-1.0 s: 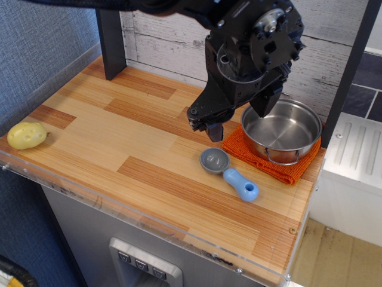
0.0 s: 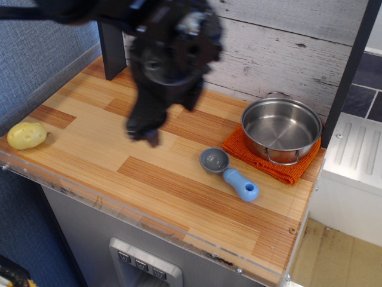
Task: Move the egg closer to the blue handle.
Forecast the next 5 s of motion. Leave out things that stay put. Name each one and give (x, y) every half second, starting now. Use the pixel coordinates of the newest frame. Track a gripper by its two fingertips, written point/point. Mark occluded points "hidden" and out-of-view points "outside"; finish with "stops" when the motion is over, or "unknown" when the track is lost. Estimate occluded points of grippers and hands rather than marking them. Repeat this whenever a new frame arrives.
yellow egg-shaped toy potato: (27, 136) (27, 136) (27, 136) (27, 136) (27, 136) (25, 139) (23, 138) (51, 130) (98, 128) (165, 162) (189, 188)
black robot gripper: (153, 144)/(190, 108) (91, 147)/(113, 110) (66, 139)/(82, 105) (33, 135)/(46, 105) (22, 150)/(35, 120) (25, 154)/(34, 129) (23, 152)/(32, 129) (50, 147)/(61, 123) (95, 149)/(110, 123) (161, 182)/(177, 156) (183, 206)/(200, 181)

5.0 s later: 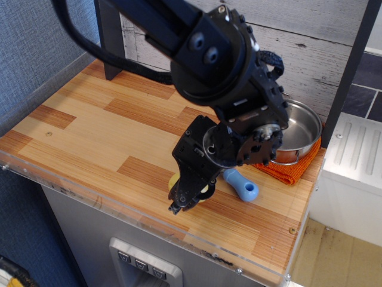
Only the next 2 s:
yellow egg-shaped toy potato: (189, 188) (191, 192) (191, 196) stops
black robot gripper: (183, 206)/(200, 181) (179, 212)/(203, 178) (174, 216)/(209, 173) (164, 191)/(201, 146) (154, 166)/(193, 118)

